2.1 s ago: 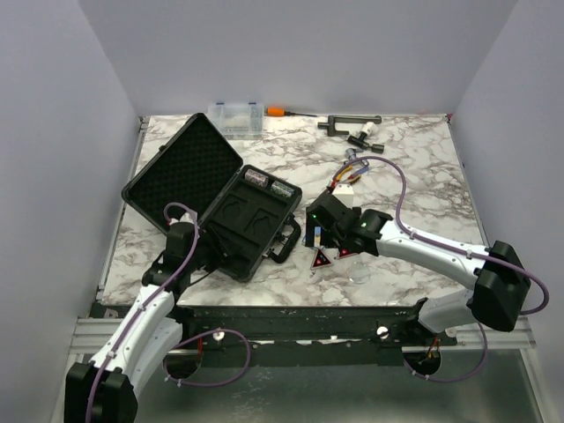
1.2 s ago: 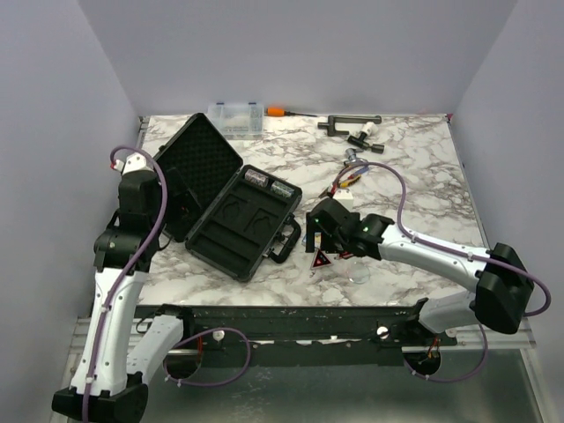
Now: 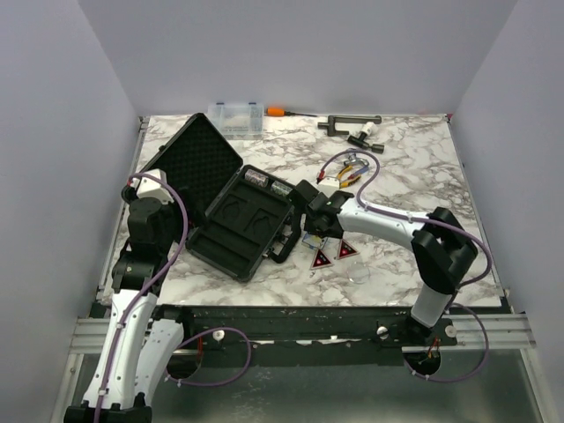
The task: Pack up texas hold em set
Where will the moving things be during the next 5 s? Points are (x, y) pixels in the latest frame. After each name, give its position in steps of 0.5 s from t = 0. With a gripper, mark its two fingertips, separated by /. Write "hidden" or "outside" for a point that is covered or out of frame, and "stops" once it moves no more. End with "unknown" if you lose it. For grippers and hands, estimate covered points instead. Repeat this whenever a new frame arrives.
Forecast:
blue card deck: (316, 238) (316, 238) (316, 237) (316, 231) (309, 215) (304, 208) (308, 209) (310, 212) (296, 215) (279, 218) (262, 221)
robot's left gripper: (171, 209)/(201, 202) (198, 206)/(226, 207) (232, 214)/(254, 225) (235, 215)/(256, 228) (257, 222)/(273, 230) (287, 222)/(299, 224) (295, 211)/(304, 211) (305, 212)/(307, 212) (280, 213)/(283, 213) (251, 229)/(254, 229) (254, 227)/(257, 226)
robot's right gripper: (300, 227)/(329, 232) (306, 230)/(333, 236) (310, 231)/(330, 236) (310, 222)/(330, 227) (301, 199)/(321, 207) (296, 197)/(315, 205) (298, 198)/(316, 206) (299, 198)/(319, 207) (315, 181)/(343, 195) (323, 194)/(351, 207) (328, 198)/(356, 210)

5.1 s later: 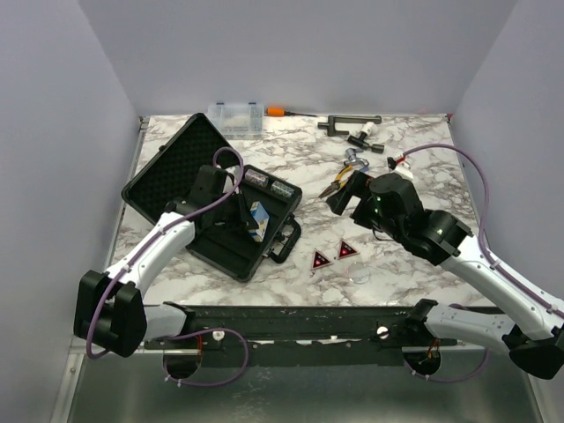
blue card deck: (258, 221) (257, 218) (256, 215) (251, 217) (252, 219) (252, 221) (248, 224) (242, 225) (233, 203) (244, 211) (250, 224)
robot's left gripper: (255, 226)/(257, 225) (255, 229)/(258, 228) (251, 220)/(254, 220) (247, 224)/(249, 224) (247, 224)/(249, 224) (248, 226)/(251, 226) (244, 230)/(247, 230) (238, 234)/(240, 234) (236, 226)/(239, 226) stops
robot's right gripper: (329, 199)/(357, 211) (329, 203)/(357, 213) (297, 215)/(321, 221) (261, 201)/(281, 215) (241, 209)/(263, 222) (243, 212)/(258, 221) (240, 215)/(257, 222) (234, 218)/(251, 225) (224, 210)/(241, 204) (227, 209)/(245, 196) (255, 234)/(271, 220)

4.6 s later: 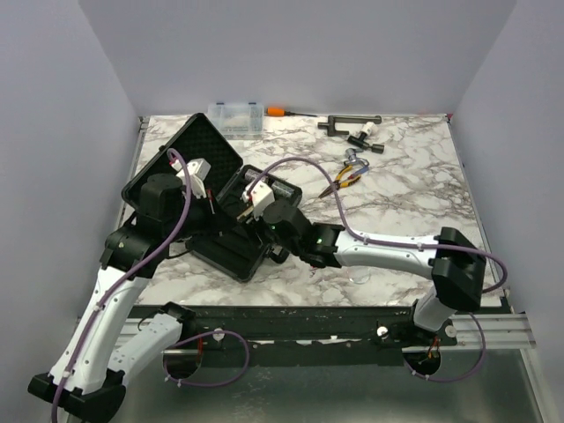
blue card deck: (248, 215) (250, 226) (260, 227) (264, 225) (261, 223) (260, 221) (259, 223) (257, 225) (257, 227) (260, 228) (263, 228)
robot's left gripper: (236, 221)/(236, 221) (233, 238)/(233, 238) (230, 248)/(230, 248) (229, 246)/(229, 246) (229, 246)/(229, 246) (229, 246)/(229, 246) (205, 234)/(225, 238) (200, 233)/(222, 236) stops
robot's right gripper: (244, 226)/(260, 211) (248, 224)/(267, 213) (258, 211)/(278, 214) (259, 213)/(278, 221) (260, 209)/(278, 219) (257, 209)/(274, 219) (256, 211)/(274, 221) (255, 216)/(272, 225) (254, 217)/(272, 227) (249, 216)/(276, 227) (266, 223)/(294, 225)

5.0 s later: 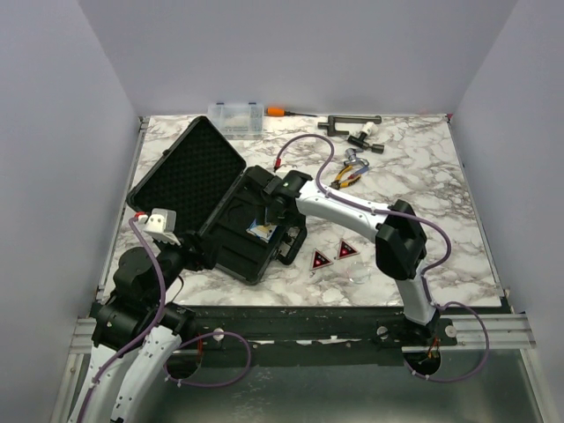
black carrying case: (219, 202) (219, 202) (221, 204) (227, 209) (233, 214) stops
blue card deck: (263, 228) (264, 226) (268, 229) (275, 233) (282, 236) stops
robot's right gripper: (267, 223)/(293, 224) (251, 212)/(254, 212) (251, 221)/(254, 221) (264, 227)/(266, 228) (259, 236)/(261, 236) (261, 236)/(263, 236) (277, 217)/(277, 217) (278, 229)/(278, 229) (287, 235)/(288, 235) (298, 236)/(327, 233) (329, 258)/(361, 260)

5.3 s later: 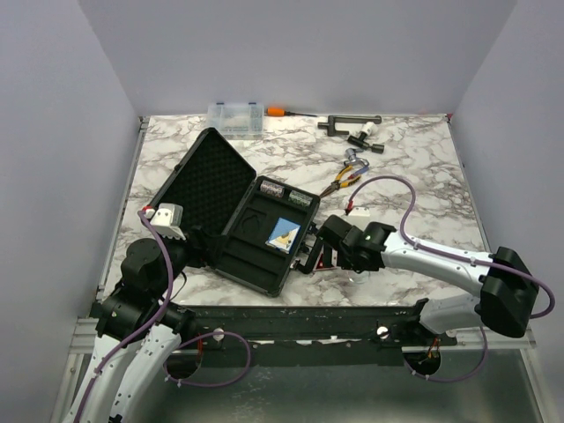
clear round dealer button: (359, 273) (359, 273) (359, 273) (358, 272) (355, 256) (346, 234) (318, 213) (293, 210) (274, 216) (255, 223) (250, 223)
robot's left gripper: (201, 232)/(225, 235) (202, 232)/(225, 235) (202, 232)/(225, 235) (202, 232)/(225, 235) (202, 232)/(225, 235) (198, 234)/(221, 237) (199, 235)/(222, 238) (199, 236)/(222, 238) (200, 236)/(221, 238) (209, 237)/(211, 237) (209, 237)/(211, 237)
robot's right gripper: (330, 261)/(362, 264) (344, 269)/(376, 274) (345, 267)/(373, 274) (349, 268)/(368, 272) (348, 253)/(368, 258) (341, 227)/(361, 230) (310, 208)/(330, 209) (275, 205)/(295, 205) (249, 217)/(267, 214) (243, 224)/(262, 221) (243, 223)/(261, 219)

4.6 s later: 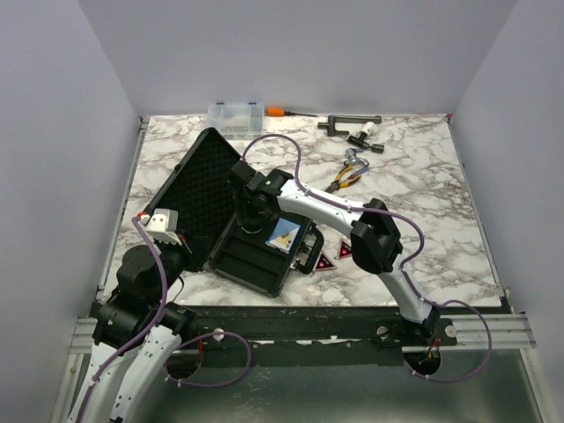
black carrying case: (233, 214) (233, 214) (233, 214) (233, 214) (233, 214) (245, 215) (259, 215) (250, 213) stops
blue card deck: (284, 235) (284, 235) (284, 235) (284, 235) (284, 235) hidden hidden (300, 227) stops
clear round dealer button: (251, 224) (250, 223) (249, 224) (248, 227) (248, 227) (262, 227) (277, 226) (266, 225) (263, 226) stops
red-black triangular marker: (324, 263) (324, 263) (324, 263) (324, 263) (324, 263) (333, 266) (344, 271) stops
red-black triangular marker: (346, 250) (346, 250) (346, 250) (346, 250) (346, 250) (352, 249) (358, 249) stops
robot's left gripper: (209, 237)/(211, 237) (209, 237)/(211, 237) (198, 229)/(206, 229) (150, 188)/(180, 177) (158, 190)/(183, 177) (177, 186)/(190, 182) (195, 195)/(203, 194) (185, 187)/(194, 187) stops
robot's right gripper: (244, 224)/(262, 221) (242, 223)/(260, 220) (243, 222)/(262, 218) (272, 216)/(299, 213) (296, 230)/(324, 228) (305, 237)/(331, 236) (298, 242)/(320, 240) (298, 230)/(298, 230) (288, 225)/(288, 225) stops

